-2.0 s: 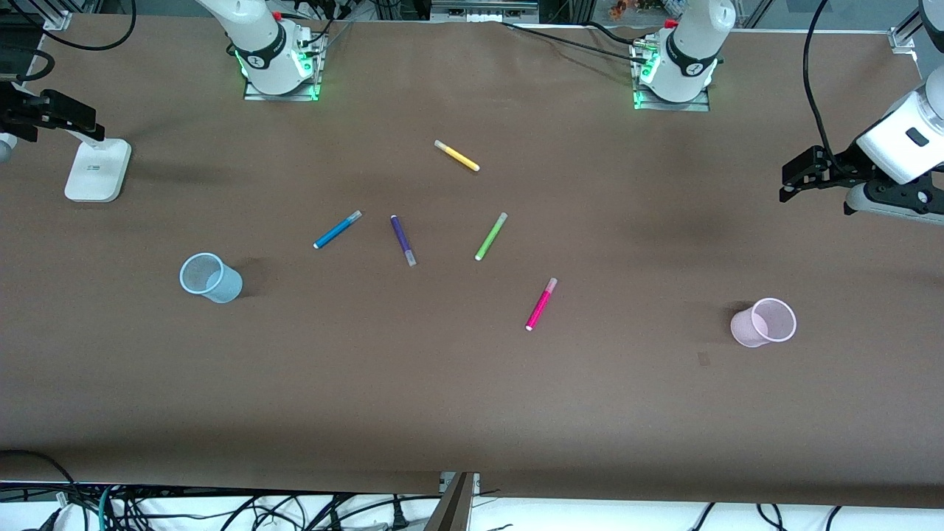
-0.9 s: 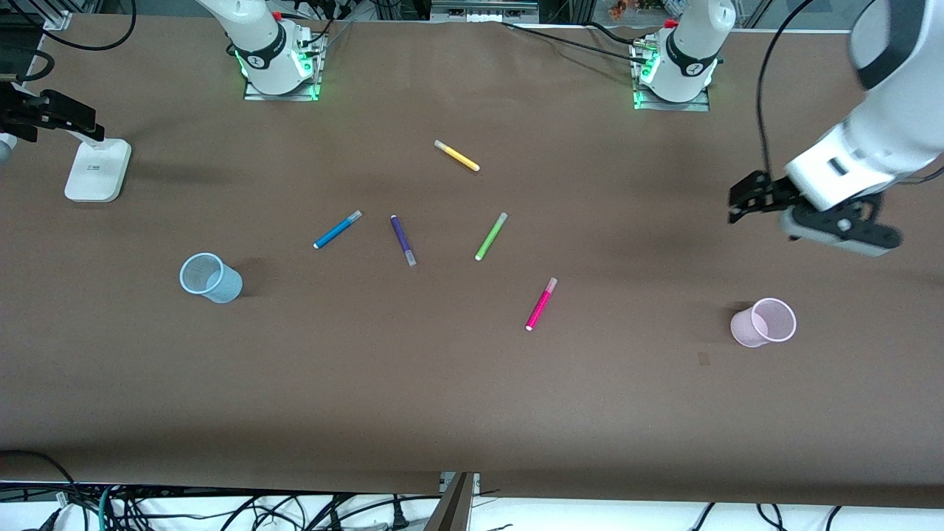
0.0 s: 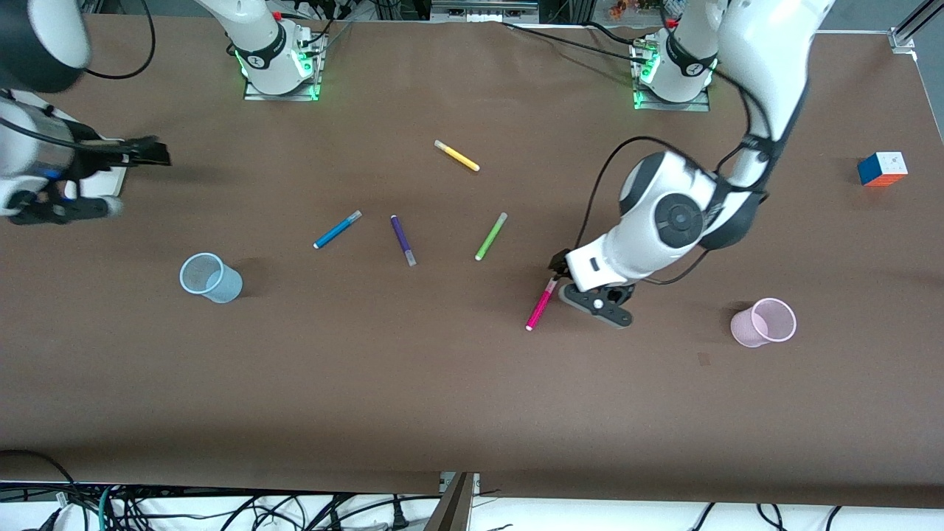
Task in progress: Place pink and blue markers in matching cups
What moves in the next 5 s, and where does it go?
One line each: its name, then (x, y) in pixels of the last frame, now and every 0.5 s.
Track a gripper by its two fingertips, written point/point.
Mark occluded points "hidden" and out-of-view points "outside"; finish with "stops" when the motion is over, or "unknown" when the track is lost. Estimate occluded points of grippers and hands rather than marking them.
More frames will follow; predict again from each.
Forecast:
pink marker: (541, 304) (541, 304) (541, 304) (541, 304) (544, 308) (574, 299) hidden hidden hidden hidden hidden
blue marker: (338, 229) (338, 229) (338, 229) (338, 229) (338, 229) (338, 229) (338, 229) (338, 229) (339, 230) (340, 232) (309, 239)
robot's left gripper: (557, 273)/(596, 291) (548, 274)/(583, 292) (542, 272)/(575, 287) (546, 276)/(559, 282) (551, 280)/(557, 283) (580, 269)/(587, 272) (691, 235)/(699, 240) (824, 247)/(831, 254) (865, 286)/(871, 294) (852, 298)/(857, 306) (834, 297)/(840, 305)
robot's right gripper: (114, 166)/(169, 161) (184, 198)/(234, 191) (254, 213)/(299, 222) (317, 225)/(352, 248) (335, 224)/(362, 252) (339, 209)/(364, 237) (339, 206)/(362, 233) (345, 212)/(358, 227) (349, 216)/(357, 226) (353, 222)/(357, 227) (330, 222)/(335, 227)

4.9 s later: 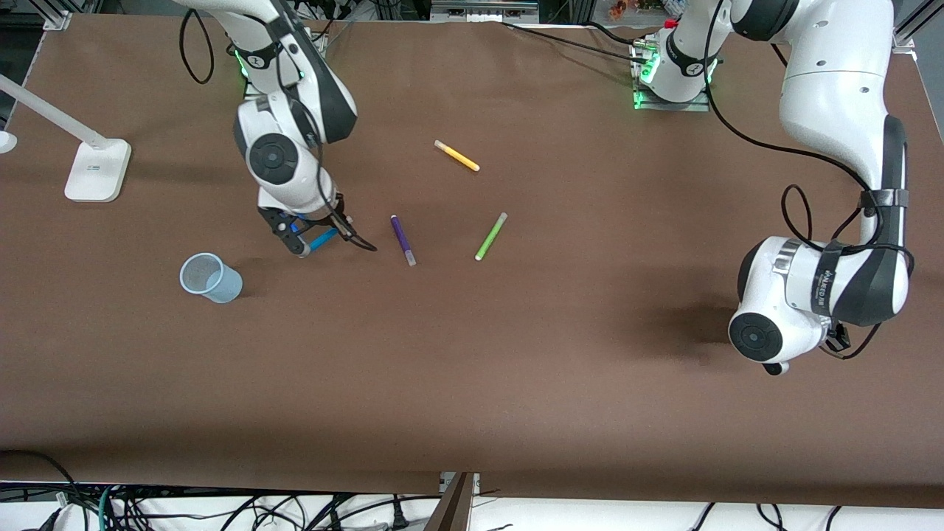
blue marker: (323, 239) (272, 240) (221, 243) (210, 241) (207, 242) (205, 249) (206, 256) (209, 262) (207, 269) (209, 279) (209, 280)
robot's left gripper: (840, 298)/(845, 305) (818, 288)/(838, 316) (788, 277)/(832, 311) (730, 253)/(787, 269) (766, 219)/(830, 231) (755, 215)/(817, 225) (758, 207)/(821, 215) stops
robot's right gripper: (341, 223)/(346, 229) (291, 218)/(296, 223) (228, 222)/(231, 227) (221, 221)/(223, 226) (213, 221)/(215, 226) (214, 229)/(215, 234) (211, 236)/(213, 242) (218, 241)/(219, 247) (213, 241)/(214, 249) (197, 228)/(204, 262) (159, 225)/(181, 252)

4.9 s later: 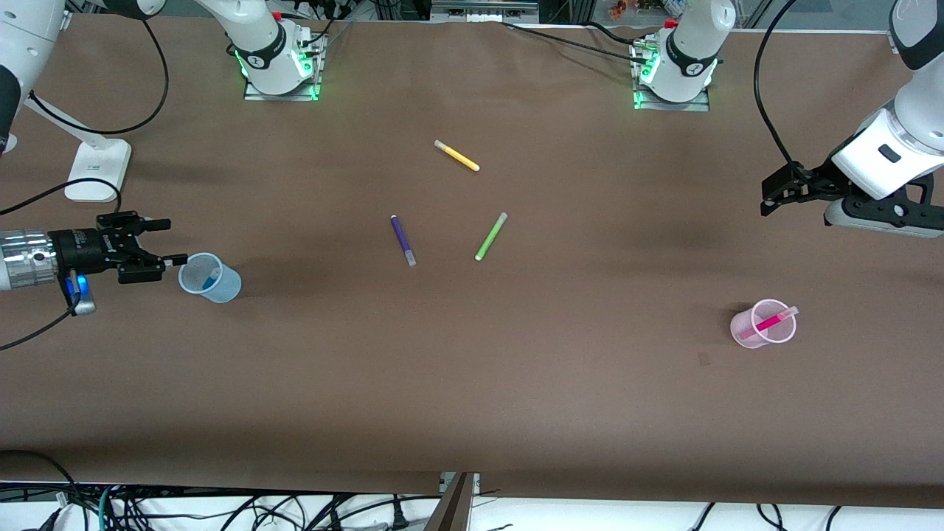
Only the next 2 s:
robot's right gripper: (170, 225)/(187, 257) (132, 226)/(167, 241) (80, 228)/(136, 230) (65, 186)/(126, 181) (31, 143)/(96, 139)

